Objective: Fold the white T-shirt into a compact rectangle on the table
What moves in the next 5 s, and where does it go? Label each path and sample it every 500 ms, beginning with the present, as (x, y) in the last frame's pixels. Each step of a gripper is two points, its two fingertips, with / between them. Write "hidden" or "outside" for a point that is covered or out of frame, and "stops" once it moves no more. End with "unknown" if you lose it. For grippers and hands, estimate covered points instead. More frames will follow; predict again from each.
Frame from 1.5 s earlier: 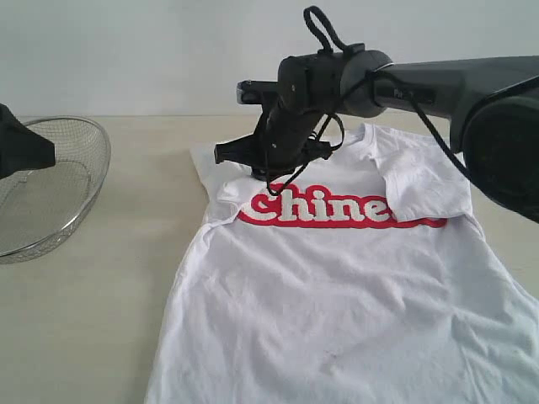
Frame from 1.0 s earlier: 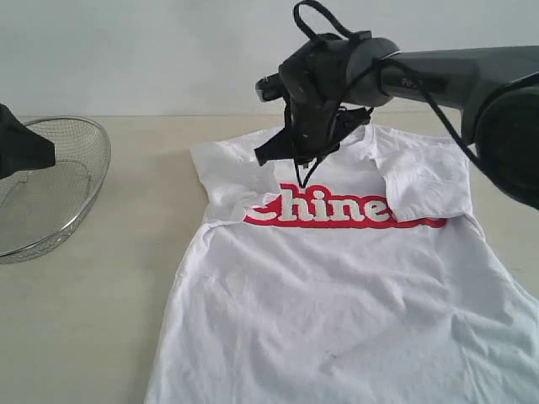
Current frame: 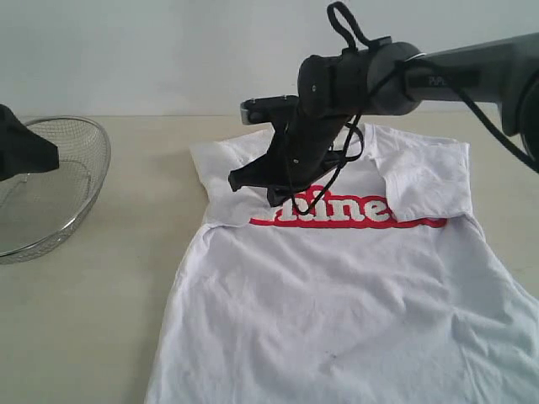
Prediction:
robot's left gripper: outside/(55, 159) (74, 177)/(135, 171) (183, 180)/(192, 179) (225, 205)/(228, 204) (220, 229)/(222, 229) (201, 239)/(203, 238) (194, 231)/(196, 231) (167, 232)/(170, 232) outside outside outside
robot's right gripper: (270, 203)/(270, 203) (292, 145)/(292, 145) (354, 178)/(354, 178) (376, 176)/(376, 176) (380, 178)/(380, 178) (380, 180)/(380, 180) (383, 183)/(383, 183) (437, 227)/(437, 227) outside outside outside

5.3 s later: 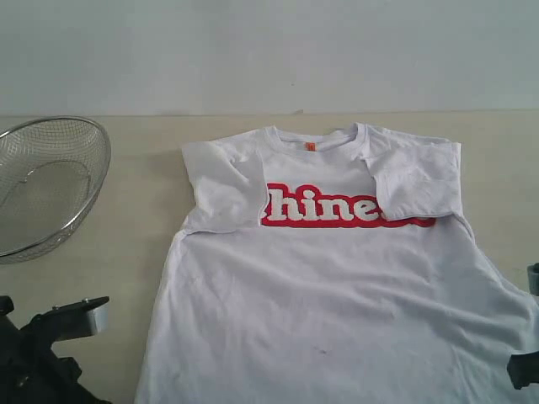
robot's left gripper: outside outside outside outside outside outside outside outside outside outside (182, 356)/(184, 356)
robot's right gripper: outside outside outside outside outside outside outside outside outside outside (475, 339)/(475, 339)

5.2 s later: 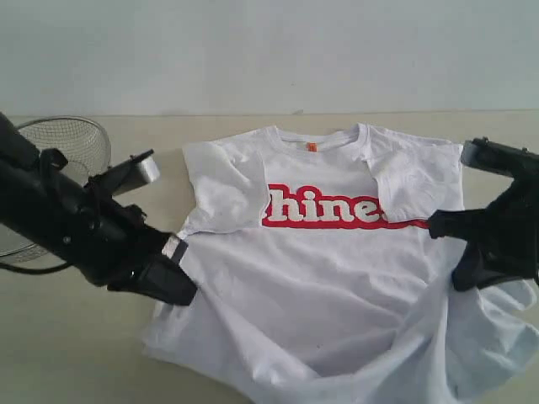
white T-shirt: (339, 270) (327, 240) (325, 215) (327, 203) stops
robot's left gripper: (191, 303)/(194, 303) (190, 227)/(193, 226) (206, 167)/(209, 166) (208, 139)/(210, 139) (209, 127)/(212, 127) (229, 137)/(232, 136) (192, 177)/(195, 177) (179, 250)/(184, 249) (159, 262)/(200, 257) (164, 266)/(204, 261) (182, 263)/(186, 262)
robot's right gripper: (456, 289)/(457, 289) (427, 214)/(427, 214) (407, 175)/(407, 175) (409, 153)/(409, 153) (407, 154)/(407, 154) (394, 155)/(426, 167) (439, 165)/(479, 170) (462, 215)/(503, 222) (458, 221)/(499, 227) (447, 224)/(486, 231) (459, 239)/(462, 239)

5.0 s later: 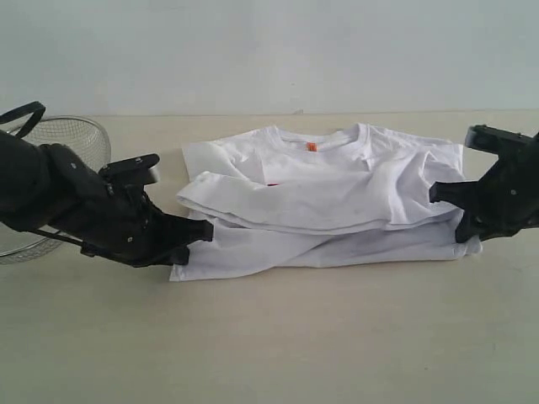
white T-shirt: (323, 203) (333, 211) (334, 258) (347, 286) (356, 295) stops
robot's left gripper: (182, 263)/(186, 262) (185, 261)/(188, 261) (143, 319)/(147, 319) (115, 363)/(119, 363) (111, 353)/(115, 353) (107, 351)/(111, 351) stops
robot's right gripper: (459, 239)/(462, 239) (476, 249)/(476, 249) (500, 301)/(500, 302) (527, 347)/(528, 347) (497, 335)/outside (402, 312)/(431, 285) (364, 353)/(381, 289) (370, 352)/(387, 289) (377, 368)/(394, 303) (376, 370)/(387, 323) (392, 324)/(392, 323)

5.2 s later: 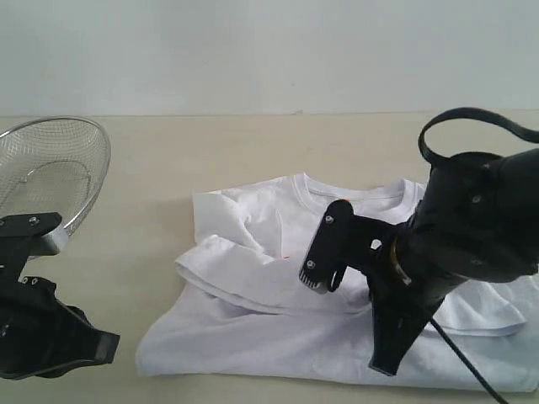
robot's left gripper: (107, 351)/(110, 352) (107, 351)/(110, 352) (112, 346)/(116, 346) stops
robot's right gripper: (387, 305)/(388, 304) (377, 285)/(379, 281) (386, 271)/(390, 263) (420, 343)/(420, 343) (402, 343)/(402, 343) (410, 146)/(410, 146) (415, 241)/(421, 237) (392, 291)/(421, 272) (394, 306)/(422, 287) (405, 300)/(409, 297) (421, 252)/(422, 252)

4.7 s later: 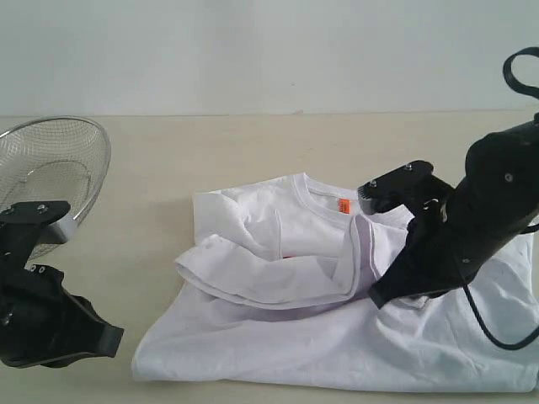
robot's left gripper: (114, 343)/(118, 344) (114, 343)/(118, 344) (114, 341)/(118, 342) (114, 341)/(118, 342) (114, 341)/(118, 342) (115, 340)/(119, 340) (131, 287)/(135, 288) (146, 259)/(185, 266) (175, 249)/(213, 254) (176, 264)/(212, 270) (194, 265)/(198, 265)
robot's right gripper: (410, 292)/(410, 292) (427, 237)/(427, 237) (368, 280)/(407, 261) (358, 282)/(397, 268) (390, 280)/(391, 279) (433, 235)/(433, 235) (441, 195)/(442, 195) (448, 198)/(448, 198) stops

